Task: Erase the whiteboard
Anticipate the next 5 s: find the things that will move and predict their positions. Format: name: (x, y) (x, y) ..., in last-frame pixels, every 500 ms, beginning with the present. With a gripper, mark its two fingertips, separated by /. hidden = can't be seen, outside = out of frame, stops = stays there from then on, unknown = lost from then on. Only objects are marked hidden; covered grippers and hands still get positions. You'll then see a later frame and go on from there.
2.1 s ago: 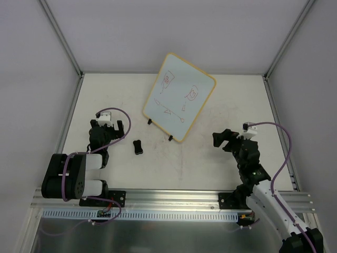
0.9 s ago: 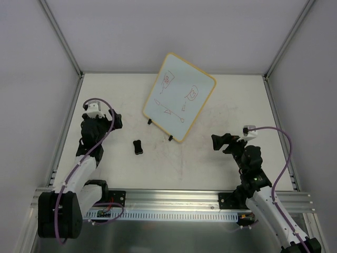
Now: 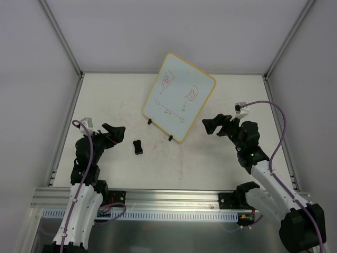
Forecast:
robot's left gripper: (112, 132)/(124, 127) (118, 140)/(130, 134) (128, 148)/(141, 145) (126, 147)/(140, 143) (129, 147)/(144, 143) (130, 147)/(145, 143) (131, 149)/(145, 145) (133, 148)/(144, 146) (135, 146)/(143, 144) stops
robot's right gripper: (204, 119)/(218, 118) (204, 99)/(216, 99) (202, 90)/(211, 89) (201, 91)/(205, 90) stops

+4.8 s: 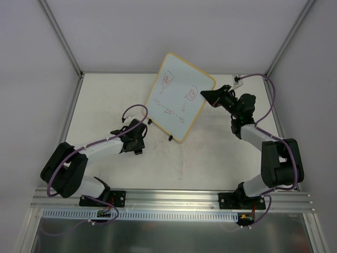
black eraser: (137, 147) (139, 140) (147, 102) (158, 86) (167, 76) (172, 73) (168, 70) (163, 70) (170, 76) (180, 83) (175, 84)
robot's left gripper: (136, 147)/(142, 146) (138, 139)/(142, 138) (145, 101)/(150, 101) (157, 83)/(161, 83) (165, 69)/(169, 69) (173, 70)/(177, 71) (170, 68)/(174, 69) (161, 68)/(165, 68) (168, 71)/(171, 72) (183, 84)/(186, 86) (173, 80)/(177, 81)

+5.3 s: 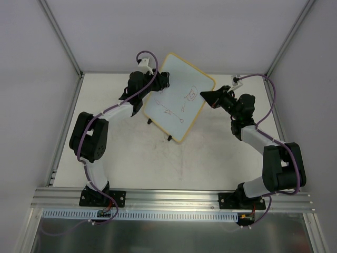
black eraser: (165, 80) (161, 81) (159, 82) (170, 82) (177, 83) (164, 82) (157, 87) (159, 92) (167, 90) (174, 91) (161, 101)
robot's left gripper: (165, 78)/(168, 78) (157, 81)/(160, 80) (158, 81)/(161, 80) (173, 81)/(177, 81) (180, 82)/(183, 83) (159, 78)/(162, 77) (155, 88)/(158, 87) (158, 91)/(161, 91) (171, 88)/(174, 88) (177, 89)/(180, 89) (157, 101)/(160, 100)

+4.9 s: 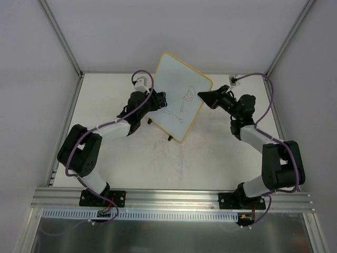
black eraser: (163, 100) (154, 104) (149, 104) (156, 101) (168, 100) (161, 100) (155, 105) (158, 105) (175, 107) (179, 107) (166, 109)
robot's left gripper: (162, 98)/(166, 98) (152, 104)/(156, 102) (147, 103)/(150, 101) (155, 100)/(158, 99) (168, 99)/(171, 98) (159, 99)/(162, 98) (152, 105)/(155, 103) (155, 104)/(158, 103) (172, 106)/(175, 105) (178, 106)/(181, 105) (164, 109)/(167, 108)

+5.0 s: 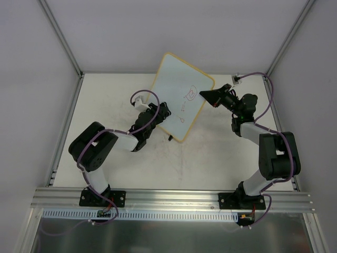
black eraser: (166, 109) (157, 118) (166, 104) (187, 88) (196, 85) (183, 91) (159, 100) (155, 101) (156, 99) (158, 98) (181, 91)
robot's left gripper: (164, 109)/(167, 108) (154, 118)/(157, 117) (163, 106)/(166, 104) (191, 85)/(195, 85) (199, 84)/(203, 84) (181, 91)/(184, 91) (158, 100)/(160, 98) (154, 101)/(156, 99) (155, 100)/(157, 97) (157, 98)/(160, 96) (175, 92)/(178, 91)

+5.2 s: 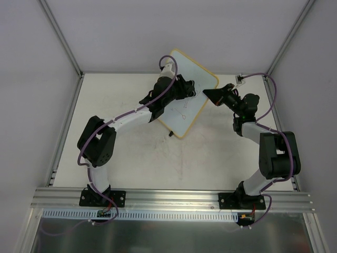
black eraser: (191, 89) (205, 85) (199, 86) (194, 87) (195, 84) (197, 83) (197, 87) (195, 102) (193, 106) (196, 99) (198, 92)
robot's left gripper: (191, 88)/(195, 88) (205, 84)/(208, 85) (195, 85)/(199, 86) (193, 85)/(196, 86) (196, 82)/(200, 83) (197, 81)/(201, 83) (198, 85)/(202, 87) (193, 103)/(196, 105) (193, 104)/(196, 105) (196, 96)/(199, 98) (201, 82)/(204, 84)

